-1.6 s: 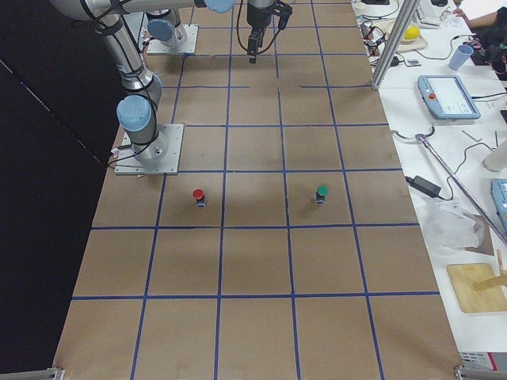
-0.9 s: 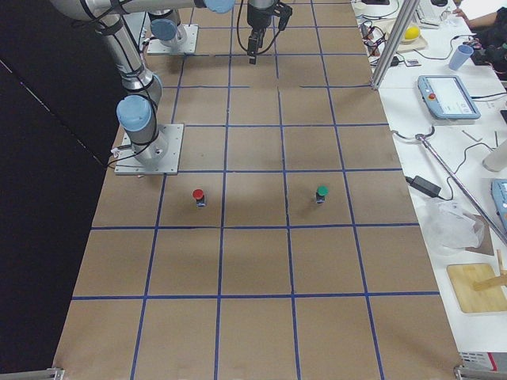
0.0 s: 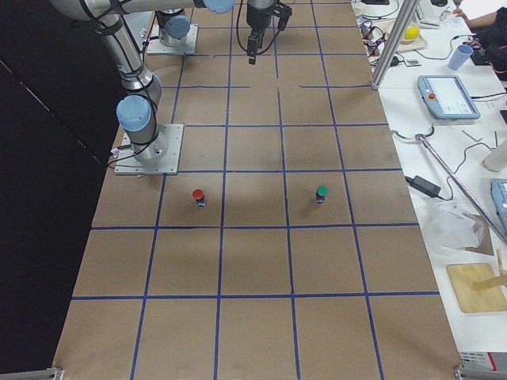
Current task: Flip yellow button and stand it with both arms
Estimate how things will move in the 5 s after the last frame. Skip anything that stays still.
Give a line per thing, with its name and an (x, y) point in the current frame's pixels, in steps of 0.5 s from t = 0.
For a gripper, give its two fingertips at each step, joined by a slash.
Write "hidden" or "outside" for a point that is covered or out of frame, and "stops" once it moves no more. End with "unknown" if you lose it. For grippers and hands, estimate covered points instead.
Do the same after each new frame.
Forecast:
robot's left gripper: outside outside outside/(253, 3) (260, 1)/(253, 7) (262, 2)/(255, 8) (261, 3)/(255, 9) (261, 4)/(255, 10) (259, 6)/(255, 9) (262, 2)/(259, 5) outside/(269, 1) (272, 9)/(268, 10)
robot's right gripper: (259, 49)/(252, 64) (259, 49)/(252, 64) (258, 49)/(252, 64) (259, 49)/(252, 64) (259, 49)/(252, 64) (259, 49)/(252, 64) (259, 49)/(252, 64) (258, 51)/(251, 65) (258, 52)/(252, 66) (260, 53)/(253, 68) (273, 46)/(260, 63)

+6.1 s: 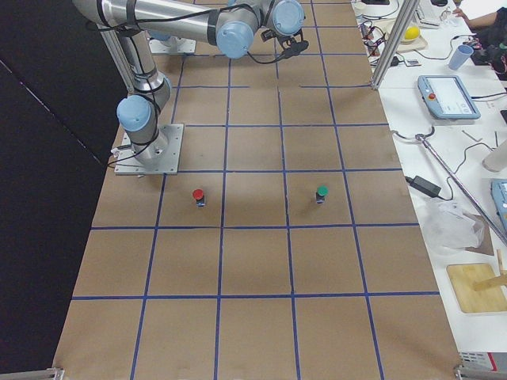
robot's right gripper: (293, 24)/(271, 36) (290, 7)/(267, 19) outside/(263, 7) outside/(261, 4) outside/(261, 2) outside/(259, 1) outside outside outside (276, 5)/(266, 11) (280, 55)/(271, 63)

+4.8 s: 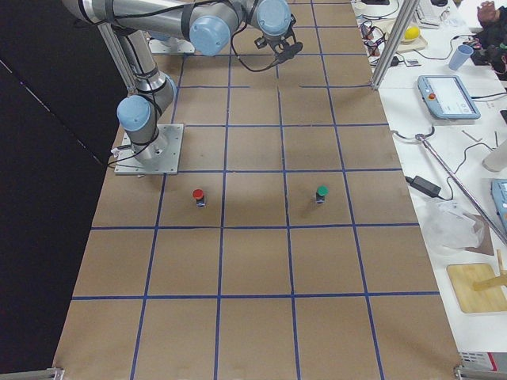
yellow push button: hidden hidden hidden (276, 180) (272, 187) (269, 192) (267, 192) (265, 193) stops
robot's left gripper: (271, 7)/outside (275, 8)/(277, 4) (270, 3)/(270, 9) outside/(268, 6) outside/(269, 5) stops
robot's right gripper: (280, 36)/(271, 43) (281, 89)/(275, 98) (281, 149)/(274, 157) (280, 182)/(271, 187) (275, 193)/(267, 197) (273, 193)/(265, 197) (272, 194)/(263, 197) (272, 194)/(260, 199) (281, 189)/(262, 198) (289, 172)/(274, 184) (293, 123)/(281, 137)

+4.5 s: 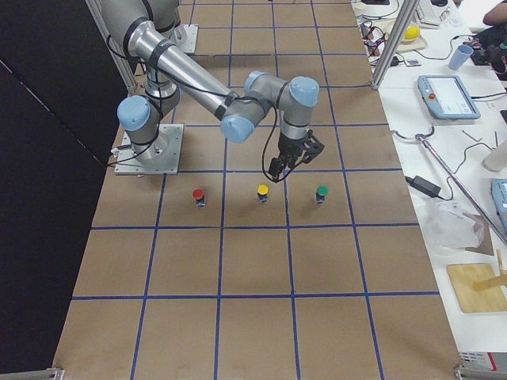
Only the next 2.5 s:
robot's right gripper: (290, 169)/(275, 182) (293, 119)/(281, 133) (281, 75)/(275, 90) (264, 60)/(260, 75) (264, 59)/(260, 74) (267, 63)/(264, 78)

